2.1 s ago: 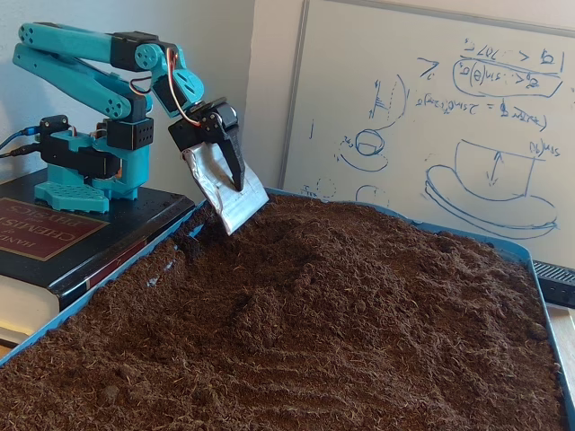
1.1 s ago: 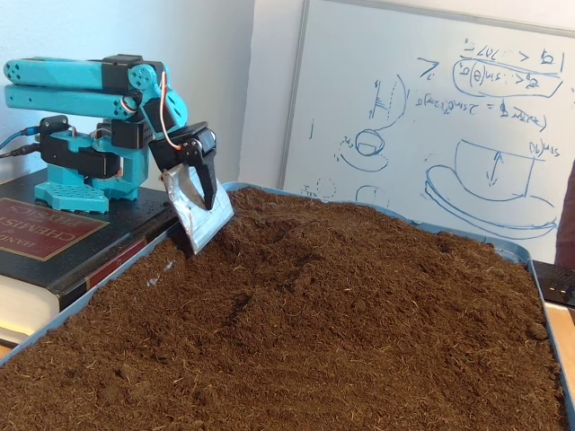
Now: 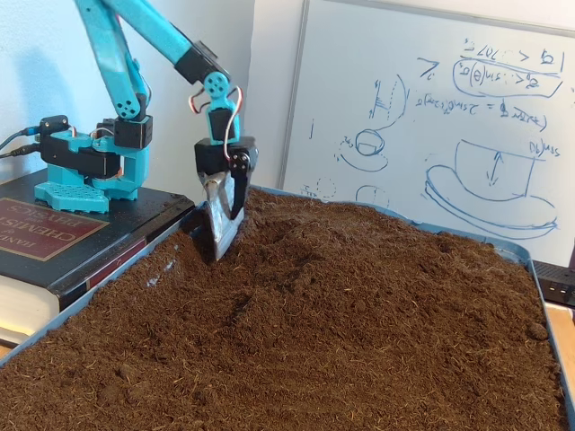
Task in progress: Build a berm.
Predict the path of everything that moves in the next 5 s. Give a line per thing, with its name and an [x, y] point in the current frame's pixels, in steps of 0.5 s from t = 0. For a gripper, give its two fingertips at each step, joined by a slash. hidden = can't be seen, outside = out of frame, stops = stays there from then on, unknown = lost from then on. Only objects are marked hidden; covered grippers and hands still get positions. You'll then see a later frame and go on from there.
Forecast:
silver scoop blade: [221, 214] [245, 219] [281, 203] [259, 196] [218, 216] [266, 224] [301, 220] [298, 204] [261, 195] [205, 233] [185, 278]
black robot gripper: [232, 220]/[224, 220] [255, 225]/[247, 224] [290, 209]/[283, 211] [268, 202]/[261, 202] [226, 224]/[218, 223] [278, 230]/[269, 230] [319, 225]/[306, 228] [312, 211]/[302, 213] [270, 202]/[262, 202] [215, 244]/[206, 242] [195, 293]/[186, 291]

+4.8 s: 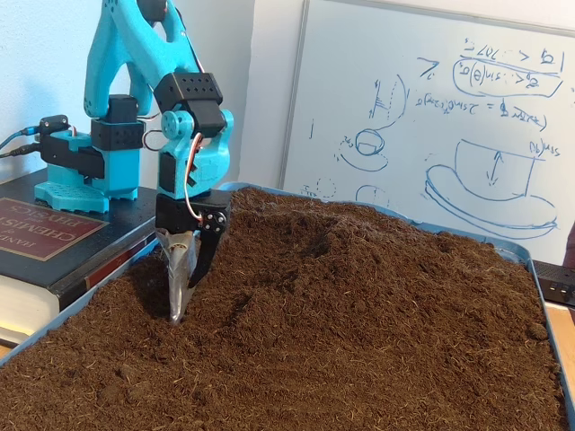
silver scoop blade: [179, 273] [193, 286] [211, 290] [270, 267] [317, 231] [378, 193] [469, 201] [463, 274] [424, 349] [386, 321] [360, 305]
black robot gripper: [190, 287]/[181, 286] [204, 302]/[195, 300] [224, 305]/[213, 303] [287, 281]/[275, 281] [336, 243]/[324, 246] [398, 198]/[388, 204] [490, 199]/[480, 209] [483, 273]/[474, 281] [444, 348]/[435, 354] [400, 327]/[391, 329] [372, 313]/[363, 313]

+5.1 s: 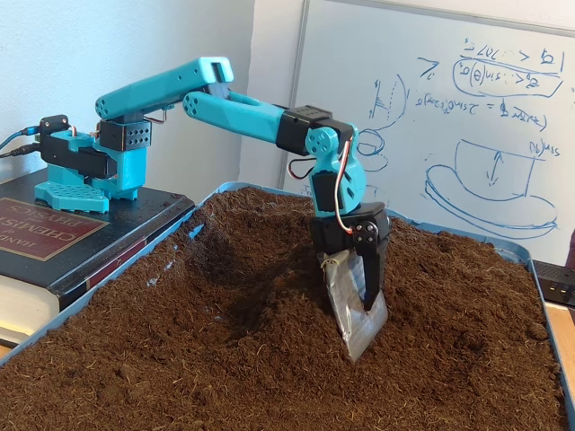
silver scoop blade: [355, 303] [338, 244] [411, 198] [430, 248] [450, 299] [412, 282] [381, 265] [391, 234] [448, 181] [470, 241] [432, 272]
black robot gripper: [367, 311]/[358, 311] [349, 254]/[341, 254] [427, 203]/[418, 207] [446, 249]/[438, 254] [465, 295]/[457, 301] [425, 283]/[416, 287] [391, 273]/[383, 273] [402, 241]/[394, 243] [464, 178]/[456, 185] [484, 235]/[477, 243] [446, 274]/[438, 278]

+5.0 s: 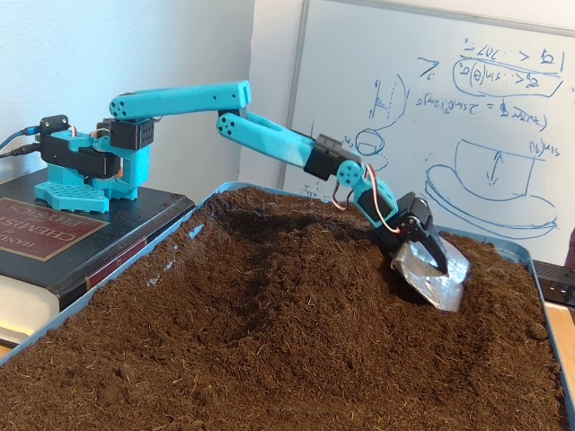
silver scoop blade: [432, 272] [408, 258] [387, 250] [386, 243] [411, 235] [436, 226] [424, 242] [404, 252] [360, 230] [341, 183] [253, 170]
black robot gripper: [446, 274]/[438, 278] [420, 263]/[411, 266] [398, 256]/[389, 257] [396, 249]/[388, 250] [422, 237]/[414, 240] [447, 225]/[439, 231] [435, 243]/[427, 247] [414, 254]/[406, 258] [372, 235]/[363, 237] [350, 189]/[343, 191] [258, 180]/[251, 179]

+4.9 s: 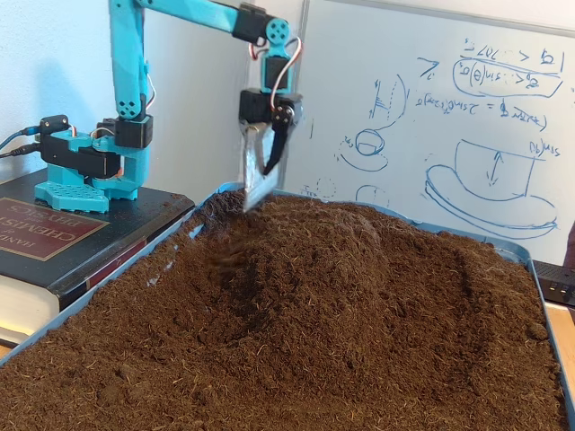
silver scoop blade: [261, 165] [223, 189] [218, 214] [235, 239] [251, 250] [267, 240] [276, 230] [261, 221] [245, 213] [262, 206] [291, 202]
black robot gripper: [265, 175]/[258, 174] [229, 198]/[222, 197] [227, 220]/[219, 219] [248, 241]/[238, 240] [267, 252]/[255, 251] [284, 246]/[271, 246] [294, 239]/[281, 240] [276, 229]/[265, 230] [259, 218]/[249, 220] [276, 211]/[267, 214] [304, 209]/[295, 211]

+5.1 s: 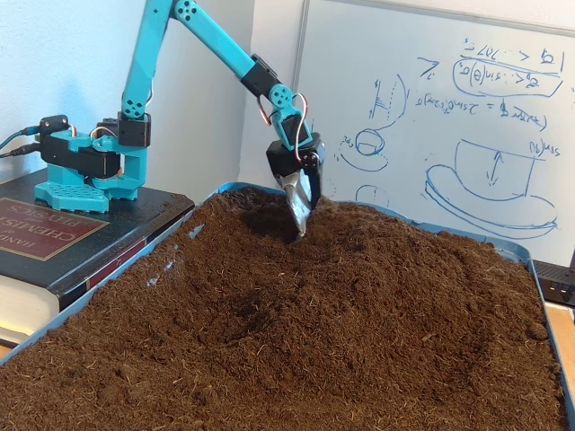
silver scoop blade: [298, 204] [340, 195] [356, 176] [375, 129] [460, 197] [447, 295] [428, 292] [398, 279] [388, 259] [383, 237] [384, 218]
black robot gripper: [312, 210]/[303, 213] [353, 200]/[344, 204] [369, 180]/[361, 184] [387, 125]/[380, 132] [475, 195]/[467, 203] [462, 292]/[454, 298] [442, 292]/[434, 297] [411, 283]/[403, 286] [401, 263]/[393, 266] [396, 240]/[388, 244] [398, 218]/[390, 223]

